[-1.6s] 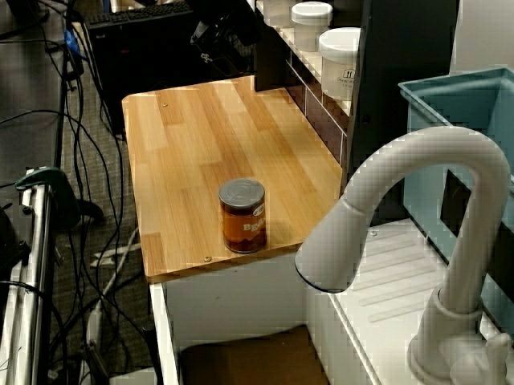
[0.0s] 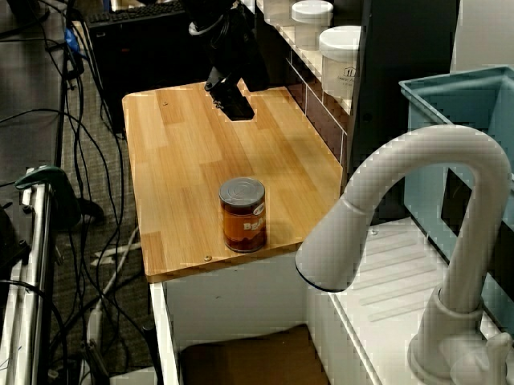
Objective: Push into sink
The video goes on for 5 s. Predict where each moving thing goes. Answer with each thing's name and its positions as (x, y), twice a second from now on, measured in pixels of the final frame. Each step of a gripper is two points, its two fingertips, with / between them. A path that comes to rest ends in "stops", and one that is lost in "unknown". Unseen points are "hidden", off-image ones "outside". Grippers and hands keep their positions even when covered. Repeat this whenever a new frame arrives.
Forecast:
orange can of beans: (243, 215) (243, 215) (243, 215) (243, 215) (243, 215) (243, 215) (243, 215) (243, 217) (236, 225) (254, 283) (295, 367)
black robot gripper: (247, 117)/(262, 87) (241, 132)/(261, 102) (237, 142)/(263, 112) (238, 145)/(269, 115) (229, 156)/(264, 129) (216, 176)/(258, 154) (204, 187)/(250, 168) (208, 201)/(257, 183) (204, 216)/(257, 200) (198, 237)/(254, 221) (200, 265)/(256, 248)

